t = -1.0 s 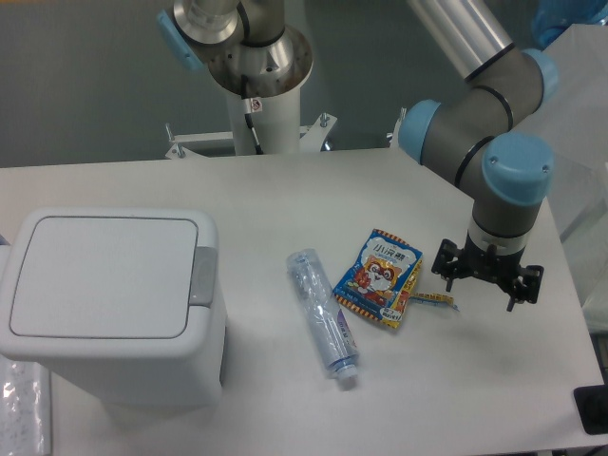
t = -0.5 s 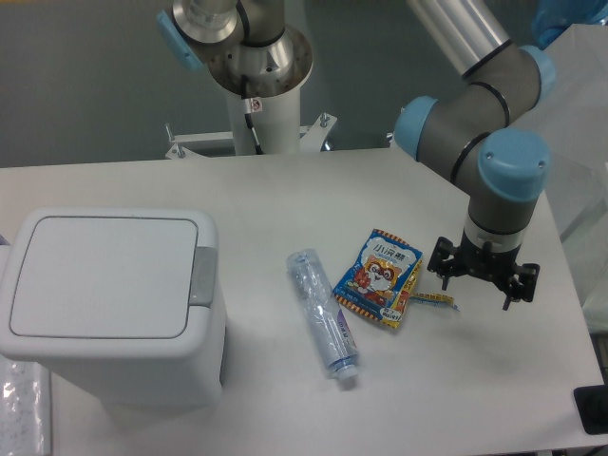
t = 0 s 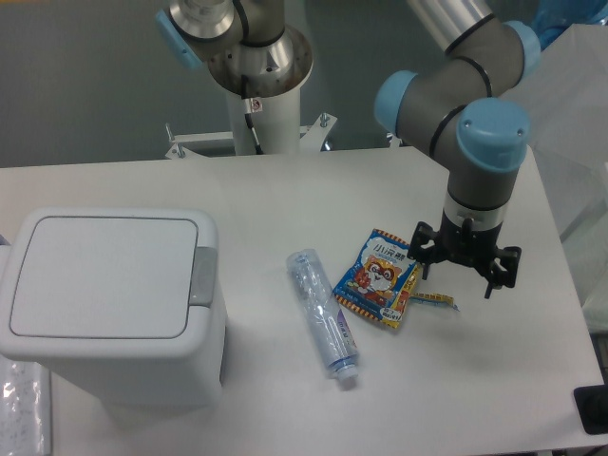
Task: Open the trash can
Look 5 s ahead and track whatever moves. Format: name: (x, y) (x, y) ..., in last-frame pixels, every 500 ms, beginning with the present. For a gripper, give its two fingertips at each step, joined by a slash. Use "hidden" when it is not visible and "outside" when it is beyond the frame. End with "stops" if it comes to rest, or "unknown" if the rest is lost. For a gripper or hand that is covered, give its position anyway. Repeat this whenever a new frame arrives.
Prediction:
gripper: (484, 293)/(427, 275) (455, 299)/(395, 283) (393, 307)/(328, 295) (355, 301)/(288, 286) (291, 293)/(222, 273) (290, 293)/(221, 273) (281, 293)/(213, 274) (277, 294)/(210, 275) stops

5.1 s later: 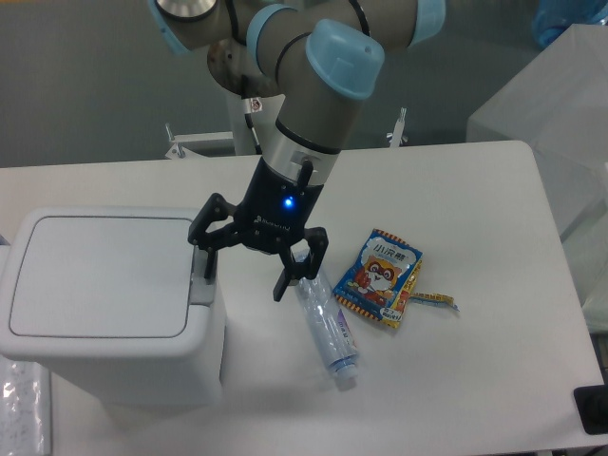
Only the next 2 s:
white trash can lid: (104, 276) (23, 238) (20, 242) (15, 249) (15, 249)
gripper: (274, 296)/(207, 277) (274, 297)/(207, 278) (274, 298)/(207, 279) (357, 299)/(286, 282) (469, 299)/(402, 285)

